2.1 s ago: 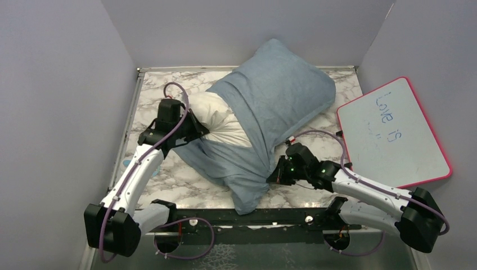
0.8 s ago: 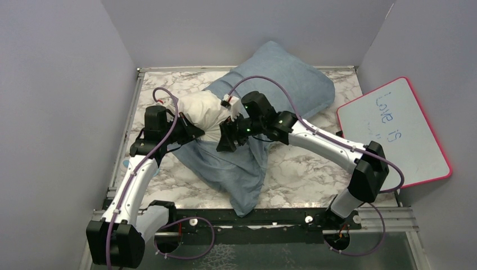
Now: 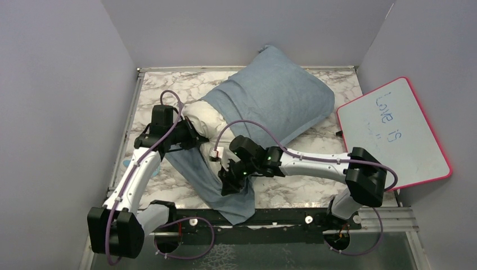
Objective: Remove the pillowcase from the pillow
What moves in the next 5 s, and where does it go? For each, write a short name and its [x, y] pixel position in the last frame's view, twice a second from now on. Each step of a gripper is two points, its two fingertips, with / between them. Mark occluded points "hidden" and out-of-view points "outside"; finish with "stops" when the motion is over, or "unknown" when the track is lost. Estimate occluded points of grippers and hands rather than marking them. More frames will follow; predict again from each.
robot's left gripper: [207, 138]/[207, 138] [208, 132]/[208, 131] [201, 148]/[212, 142] [193, 151]/[208, 144] [202, 157]/[215, 153] [222, 157]/[222, 157] [225, 146]/[225, 146] [221, 140]/[221, 140] [211, 154]/[224, 152] [214, 164]/[227, 161] [230, 159]/[230, 159]
robot's right gripper: [222, 196]/[223, 191] [222, 195]/[223, 192] [218, 192]/[219, 192] [218, 186]/[219, 186] [213, 178]/[213, 178] [214, 187]/[215, 186] [220, 197]/[221, 192] [224, 188]/[225, 185] [226, 188]/[226, 186] [223, 186]/[224, 185] [222, 190]/[223, 187]

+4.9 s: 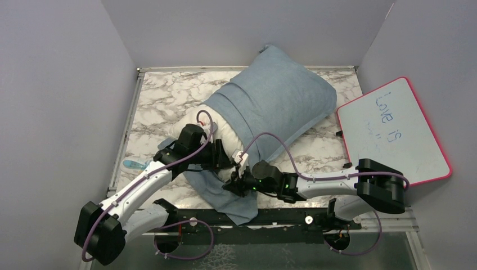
white pillow: [259, 111] [266, 110] [262, 109] [258, 111] [259, 108] [256, 105] [254, 104] [252, 110] [253, 104] stops
blue pillowcase: [262, 122] [263, 122] [263, 121] [264, 120] [263, 118] [263, 112] [262, 109] [262, 110] [262, 110] [262, 107] [260, 106]
robot's left gripper: [225, 166]/[233, 165] [232, 149]/[232, 149] [221, 148]/[221, 148] [216, 149]/[216, 149] [220, 141]/[220, 141] [220, 130]/[220, 130] [212, 124]/[212, 124] [207, 134]/[207, 134] [214, 124]/[214, 124] [218, 115]/[218, 115] [214, 115]/[214, 115]
robot's right gripper: [222, 187]/[223, 186] [223, 197]/[224, 190] [223, 185]/[230, 176] [232, 179]/[243, 166] [238, 179]/[255, 170] [242, 165]/[243, 165] [261, 148]/[261, 148] [252, 156]/[264, 152] [241, 170]/[250, 158] [243, 144]/[243, 144] [248, 142]/[251, 141]

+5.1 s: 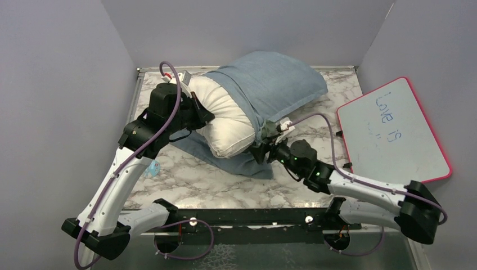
white pillow: [252, 100] [252, 101] [252, 99] [242, 87] [240, 88] [240, 89] [238, 88] [236, 89] [234, 91] [234, 96] [238, 104]
blue pillowcase: [259, 106] [259, 107] [259, 106] [259, 96] [260, 97] [261, 99] [260, 99] [260, 100] [262, 101] [262, 106] [259, 109]
robot's left gripper: [212, 115]/[212, 115] [212, 117]/[212, 117] [213, 115]/[213, 115] [171, 120]/[190, 110] [187, 154]/[202, 142] [191, 141]/[199, 127] [195, 137]/[199, 124] [192, 137]/[193, 125] [200, 141]/[203, 129] [198, 145]/[205, 131] [163, 145]/[173, 129]
robot's right gripper: [248, 146]/[261, 139] [244, 152]/[252, 133] [214, 154]/[220, 129] [212, 105]/[212, 105] [211, 107]/[211, 106] [211, 108]/[211, 107] [208, 110]/[208, 109] [203, 107]/[203, 107] [199, 109]/[200, 109] [206, 107]/[206, 107] [212, 133]/[212, 133]

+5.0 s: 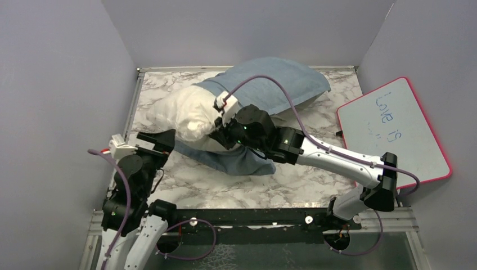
white pillow: [238, 104] [249, 128] [251, 130] [252, 129] [249, 126] [248, 125] [249, 131] [250, 140] [250, 147] stops
blue pillowcase: [259, 109] [268, 113] [268, 113] [267, 113] [265, 113] [265, 112] [266, 121] [268, 133] [269, 143] stops
robot's left gripper: [164, 145]/[174, 130] [156, 144]/[174, 129] [183, 162]/[195, 148] [200, 150]/[200, 150] [183, 139]/[183, 139] [180, 134]/[180, 134] [184, 138]/[184, 138] [182, 139]/[182, 139] [181, 141]/[181, 141] [181, 142]/[182, 141] [170, 141]/[189, 133]
robot's right gripper: [211, 132]/[211, 131] [225, 181]/[228, 162] [230, 136]/[239, 128] [245, 125]/[245, 125] [238, 133]/[250, 121] [295, 68]/[314, 72] [285, 92]/[289, 93] [296, 125]/[298, 125] [297, 102]/[310, 104] [235, 87]/[244, 83] [235, 116]/[237, 115]

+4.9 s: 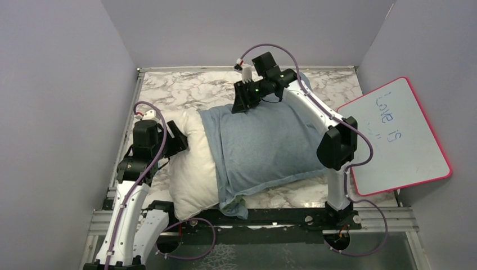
robot's left gripper: [174, 144]/[188, 138] [151, 117]/[170, 106] [173, 132]/[181, 119] [151, 123]/[163, 110] [180, 131]/[184, 120] [181, 106]/[181, 106] stops
robot's right gripper: [232, 113]/[236, 111] [238, 114]/[241, 112] [236, 108]/[249, 105] [236, 113]/[248, 109] [235, 118]/[246, 115] [239, 102]/[255, 96] [247, 82]/[261, 75] [251, 97]/[251, 97] [262, 93]/[262, 93] [254, 99]/[257, 97] [265, 91]/[265, 91]

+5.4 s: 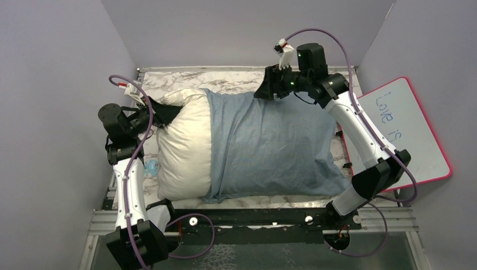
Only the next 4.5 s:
robot's left gripper: [181, 106]/[181, 106] [181, 106]/[181, 106] [179, 108]/[179, 108] [178, 107]/[178, 107] [179, 106]/[179, 106] [178, 108]/[179, 108] [175, 109]/[176, 109] [175, 110]/[176, 110] [173, 113]/[174, 112] [171, 113]/[171, 113]
robot's right gripper: [254, 95]/[264, 91] [259, 95]/[259, 95] [279, 94]/[279, 94] [276, 88]/[287, 87] [231, 107]/[241, 102] [257, 98]/[257, 98] [257, 95]/[270, 91] [261, 101]/[275, 97] [287, 94]/[287, 94] [270, 102]/[281, 99]

